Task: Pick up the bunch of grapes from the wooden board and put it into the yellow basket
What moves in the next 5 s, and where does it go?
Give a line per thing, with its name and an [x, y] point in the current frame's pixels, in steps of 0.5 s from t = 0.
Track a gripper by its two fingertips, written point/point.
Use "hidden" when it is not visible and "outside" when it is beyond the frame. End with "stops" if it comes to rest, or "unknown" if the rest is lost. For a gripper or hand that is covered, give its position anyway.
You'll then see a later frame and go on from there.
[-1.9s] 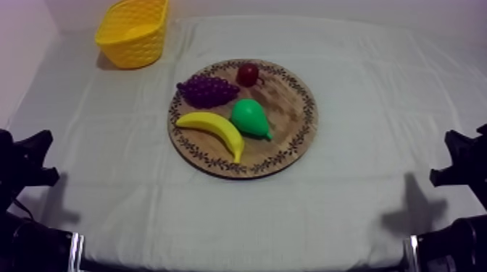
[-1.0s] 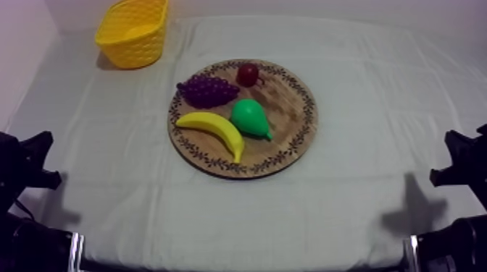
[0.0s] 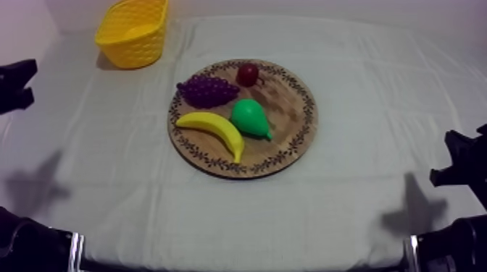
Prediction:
robot's left gripper: [35, 73]/[35, 73] [55, 24]/[55, 24] outside outside outside [183, 18]/[183, 18] [183, 35]/[183, 35] [194, 34]/[194, 34] [191, 34]/[191, 34] [187, 26]/[196, 64] [194, 39]/[203, 78]

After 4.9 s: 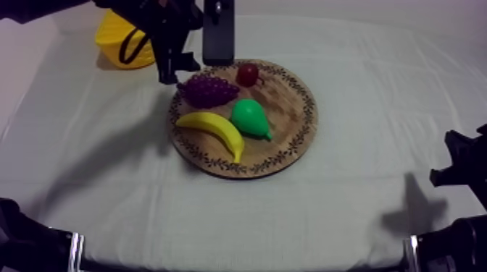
purple bunch of grapes: [208, 91] [208, 91] [208, 91] [209, 90] [210, 88] [212, 83] [214, 76] [206, 67] [157, 46] [109, 25] [112, 10]
robot's left gripper: [191, 35]/[201, 74] [205, 61]/[214, 94] [204, 75]/[213, 103] [205, 80]/[215, 105] [203, 81]/[213, 104] [197, 76]/[208, 100] [190, 69]/[202, 96] [217, 43]/[238, 77] outside/[187, 14] [98, 27]/[125, 33] [99, 6]/[124, 7]

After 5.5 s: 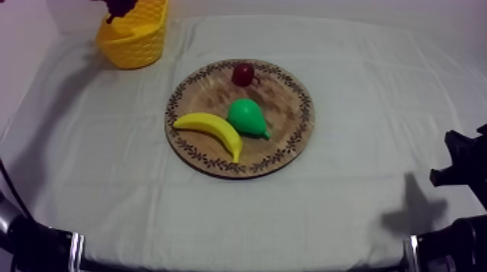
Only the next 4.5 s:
purple bunch of grapes: [122, 0] [128, 18] [133, 30] [139, 33] stops
robot's left gripper: [115, 1]/[138, 1] [123, 24]/[145, 25] [118, 25]/[142, 25] [111, 25]/[138, 24] [101, 20]/[129, 19] [82, 46]/[104, 44] [53, 112]/[71, 111] [46, 144]/[59, 144] [39, 137]/[42, 137] [37, 136]/[37, 136]

